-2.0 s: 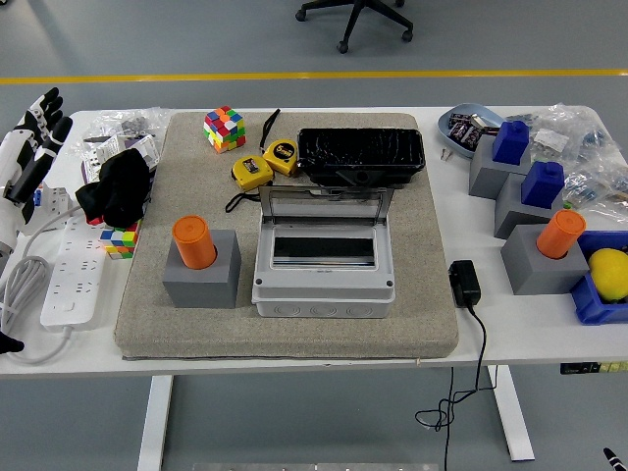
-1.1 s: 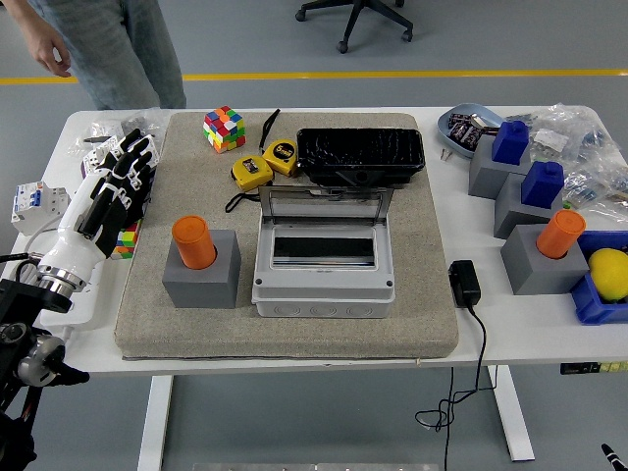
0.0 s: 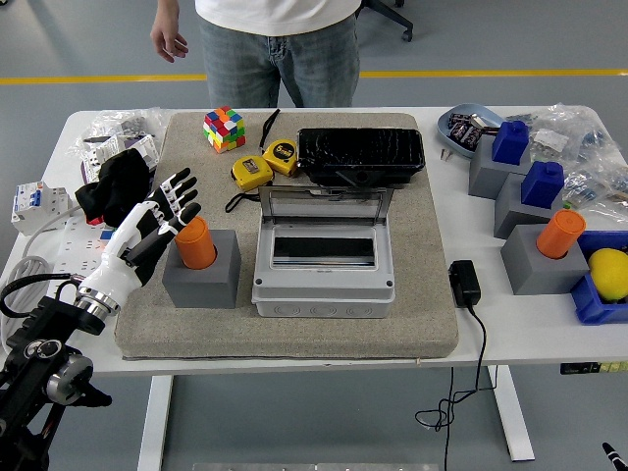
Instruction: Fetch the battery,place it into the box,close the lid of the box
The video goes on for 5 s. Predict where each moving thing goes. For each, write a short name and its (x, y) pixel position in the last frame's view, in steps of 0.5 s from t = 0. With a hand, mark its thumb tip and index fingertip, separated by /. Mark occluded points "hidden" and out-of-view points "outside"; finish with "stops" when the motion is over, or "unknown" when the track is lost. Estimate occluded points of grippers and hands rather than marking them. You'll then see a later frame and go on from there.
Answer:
orange cylindrical battery: (194, 242) (194, 242) (194, 242) (196, 242) (198, 242) (196, 242) (196, 242) (196, 242) (193, 243) (184, 247) (178, 244)
gray block with round hole: (202, 270) (202, 270) (202, 270) (202, 270) (202, 270) (202, 270) (202, 270) (202, 270) (202, 270) (192, 276) (188, 276)
left robot hand: (198, 207)/(187, 171) (213, 211)/(198, 170) (234, 235)/(205, 174) (240, 242)/(218, 177) (243, 243)/(225, 187) (239, 246)/(225, 201) (238, 242)/(227, 218) (238, 241)/(223, 229) (237, 240)/(224, 231) (234, 239)/(205, 236) (229, 233)/(198, 232)
right robot hand: (619, 469)/(604, 444) (619, 469)/(604, 444) (620, 469)/(605, 444) (621, 469)/(607, 442) (622, 469)/(608, 442) (623, 469)/(608, 442) (624, 469)/(609, 440) (626, 469)/(612, 439) (626, 469)/(614, 438) (626, 469)/(616, 437) (626, 469)/(619, 436)
human hand on the left: (172, 48)/(186, 51) (199, 53)/(211, 55) (195, 56)/(209, 60) (175, 57)/(190, 60) (162, 63)/(177, 66) (184, 62)/(198, 68) (213, 63)/(224, 70) (203, 55)/(216, 63) (197, 59)/(211, 67) (180, 55)/(192, 61) (172, 64)/(187, 74)
human hand on the right: outside outside outside outside outside (394, 63)/(400, 72) (352, 86)/(349, 94) (213, 109)/(222, 143) (219, 137)/(235, 148) (214, 137)/(239, 144) (217, 132)/(241, 141)

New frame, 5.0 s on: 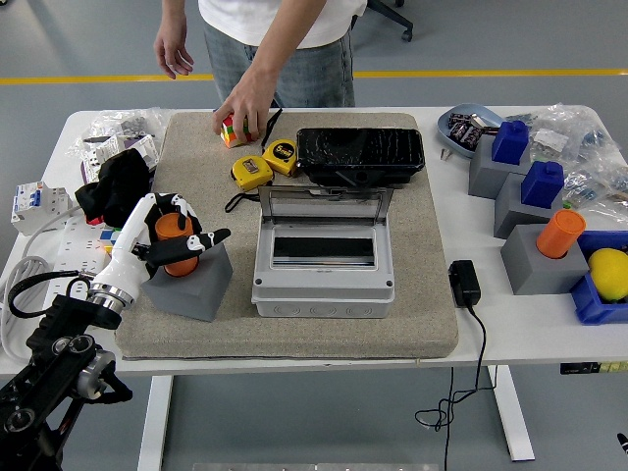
orange cylindrical battery: (178, 244) (167, 225) (176, 172) (233, 169) (267, 184) (252, 190) (235, 169) (213, 164) (175, 182) (187, 197) (246, 208)
left robot hand: (229, 233)/(198, 232) (220, 207)/(188, 207) (239, 177)/(205, 165) (299, 191)/(263, 162) (331, 214)/(294, 177) (313, 221)/(278, 184) (303, 198)/(265, 158) (286, 192)/(245, 156) (251, 193)/(212, 171) (262, 198)/(221, 193) (320, 203)/(281, 199)
human hand on the left: (172, 64)/(187, 74) (214, 59)/(227, 69) (224, 51)/(234, 60) outside outside outside outside outside outside outside outside
human hand on the right: (217, 132)/(241, 141) (263, 101)/(261, 117) (300, 145)/(297, 164) (315, 168)/(314, 191) (313, 175)/(315, 203) (310, 170)/(315, 209) (309, 164)/(315, 208) stops

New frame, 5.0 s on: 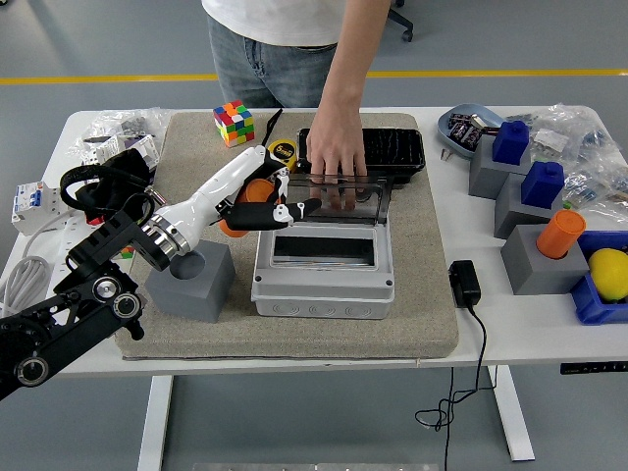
orange cylindrical battery: (246, 208) (264, 223) (275, 226) (289, 218) (298, 218) (299, 242) (308, 243) (311, 241) (315, 240) (329, 249) (345, 258)
left robot hand: (320, 203)/(281, 199) (334, 218)/(298, 213) (346, 221)/(310, 214) (359, 213)/(322, 207) (370, 206)/(334, 202) (370, 229)/(333, 224) (376, 230)/(341, 225) (380, 231)/(345, 225) (381, 235)/(356, 226) (381, 245)/(373, 229) (380, 253)/(375, 234)

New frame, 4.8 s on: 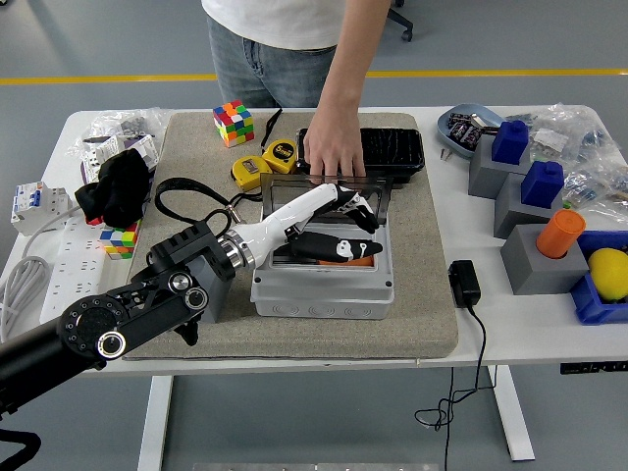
left robot hand: (381, 248)/(376, 227) (379, 261)/(373, 244) (359, 209)/(366, 224) (230, 80)/(248, 84) (202, 36)/(210, 23) (283, 123)/(269, 89) (306, 190)/(295, 154) (325, 204)/(319, 175) (332, 210)/(328, 184) (335, 211)/(332, 186) (343, 203)/(340, 179)

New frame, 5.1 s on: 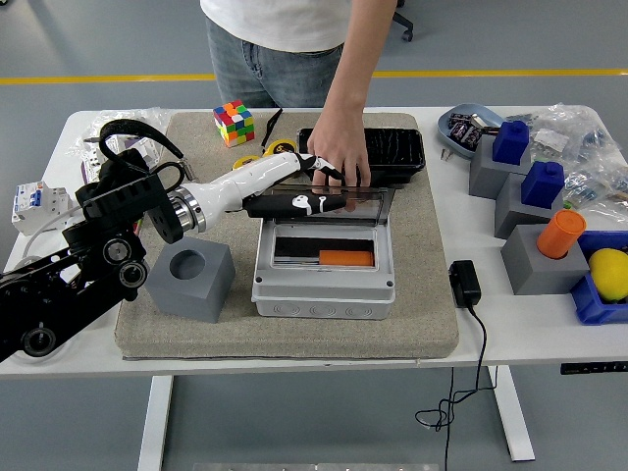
tinted transparent box lid: (327, 204) (327, 204) (327, 210) (327, 217) (325, 237) (324, 243) stops
left robot hand: (345, 201)/(342, 178) (320, 195)/(313, 172) (316, 220)/(308, 193) (314, 237)/(307, 210) (315, 258)/(310, 233) (313, 244)/(308, 221) (290, 148)/(292, 132) (157, 53)/(185, 38) (71, 63)/(111, 50) (39, 85)/(76, 75) (62, 89)/(77, 73)
right robot hand: outside outside outside outside outside outside outside (626, 464)/(616, 422) (619, 468)/(606, 438) (613, 469)/(598, 456) (609, 469)/(594, 459)
human hand on the right: (311, 164)/(317, 210) (311, 164)/(317, 210) (311, 164)/(317, 209) (311, 164)/(317, 210) (310, 165)/(316, 210) (309, 163)/(316, 209) (236, 97)/(249, 110) outside outside outside outside

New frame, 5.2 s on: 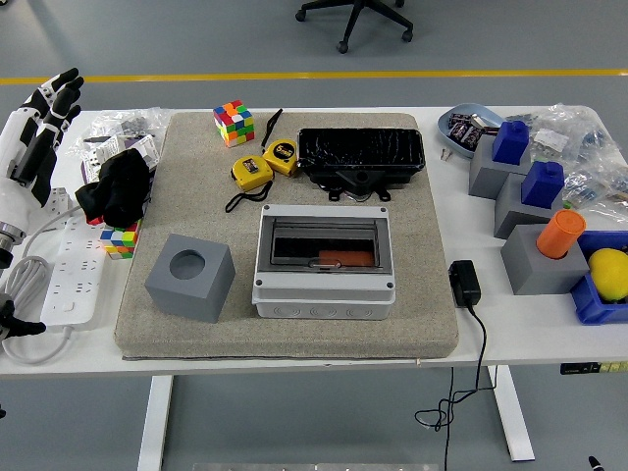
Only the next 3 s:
left robot hand: (72, 89)/(77, 71) (68, 90)/(74, 72) (55, 83)/(68, 66) (48, 73)/(67, 59) (49, 71)/(70, 60) (51, 72)/(74, 62) (54, 75)/(77, 65)

